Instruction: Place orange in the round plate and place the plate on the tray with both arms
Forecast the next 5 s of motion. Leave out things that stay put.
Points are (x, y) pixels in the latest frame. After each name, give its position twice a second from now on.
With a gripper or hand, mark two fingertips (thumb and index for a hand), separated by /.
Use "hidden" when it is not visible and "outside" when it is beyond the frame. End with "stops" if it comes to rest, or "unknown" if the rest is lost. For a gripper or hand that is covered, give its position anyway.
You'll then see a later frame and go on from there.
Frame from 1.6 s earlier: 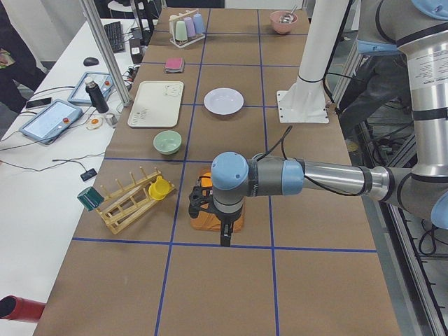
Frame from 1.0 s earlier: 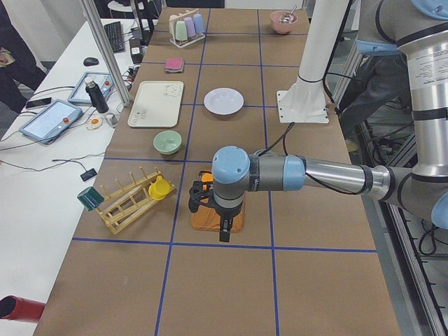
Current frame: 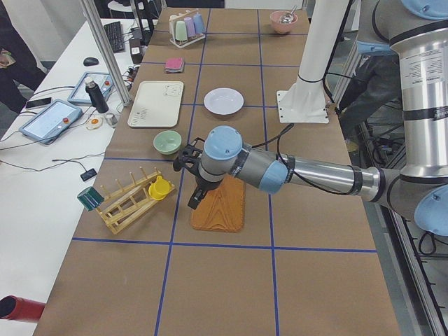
orange: hidden hidden (209, 181) (209, 181) (209, 181) (208, 171) (207, 160) (210, 137) (215, 114) (221, 106) (227, 99)
robot's left gripper: (194, 203)/(208, 183) (200, 187)/(208, 168) (200, 185)/(208, 169) (204, 188)/(211, 172) (206, 191)/(212, 176) (206, 182)/(212, 169) (204, 172)/(210, 159) (206, 141)/(210, 129) (216, 112)/(217, 101) (222, 104)/(223, 95) (227, 105)/(227, 96)

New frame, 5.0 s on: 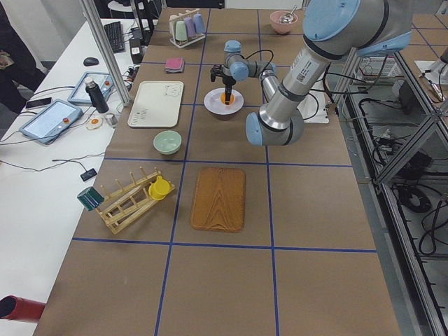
person's hand: (6, 56)/(9, 64) (7, 56)/(9, 64) (7, 56)/(10, 64) (8, 56)/(11, 64) (8, 56)/(11, 64) (9, 57)/(12, 64) (10, 57)/(13, 64) (10, 57)/(15, 63) (12, 55)/(16, 62) (21, 52)/(25, 60) (39, 49)/(44, 57)
robot's left gripper: (227, 105)/(227, 96) (223, 104)/(225, 94) (206, 103)/(213, 92) (187, 119)/(200, 110) (177, 177)/(193, 161) (186, 213)/(197, 190) (191, 219)/(201, 196) (193, 219)/(203, 195) stops
robot's right gripper: (221, 11)/(219, 6) (221, 11)/(219, 6) (220, 11)/(220, 7) (218, 16)/(221, 15) (220, 20)/(224, 23) (222, 36)/(227, 41) (236, 56)/(241, 62) (239, 72)/(245, 78) (238, 81)/(244, 86) (237, 85)/(242, 89) (234, 92)/(238, 95)

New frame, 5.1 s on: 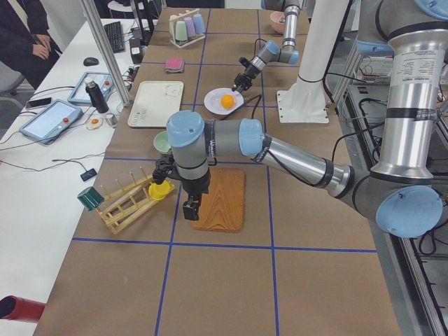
orange: (227, 102) (224, 102) (213, 97) (202, 92) (183, 91) (163, 91) (149, 92) (149, 93) (151, 93) (156, 94) (161, 94)
round white plate: (224, 101) (221, 102) (215, 97) (209, 91) (191, 90) (172, 91) (158, 91) (158, 93) stops
person's hand: (45, 48)/(49, 56) (86, 55)/(91, 60) (93, 55)/(98, 60) (94, 55)/(99, 59) (86, 56)/(91, 60) (77, 57)/(82, 62) (65, 54)/(71, 59) (49, 40)/(55, 47) (38, 30)/(43, 39) outside outside
robot's right gripper: (233, 92)/(237, 95) (230, 95)/(232, 96) (225, 93)/(227, 94) (219, 82)/(219, 82) (205, 73)/(205, 74) (183, 77)/(183, 78) (170, 82)/(170, 83) (169, 82)/(173, 86) (170, 81)/(180, 84) (175, 66)/(183, 62) (184, 33)/(185, 25)

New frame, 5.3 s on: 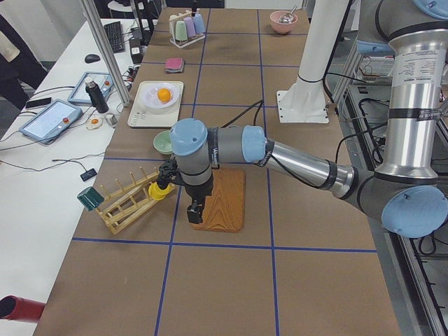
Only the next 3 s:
robot's left gripper: (199, 221)/(208, 196) (204, 243)/(214, 218) (207, 240)/(217, 216) stops
robot's right gripper: (194, 18)/(193, 10) (212, 4)/outside (224, 2)/outside (226, 2)/outside stops

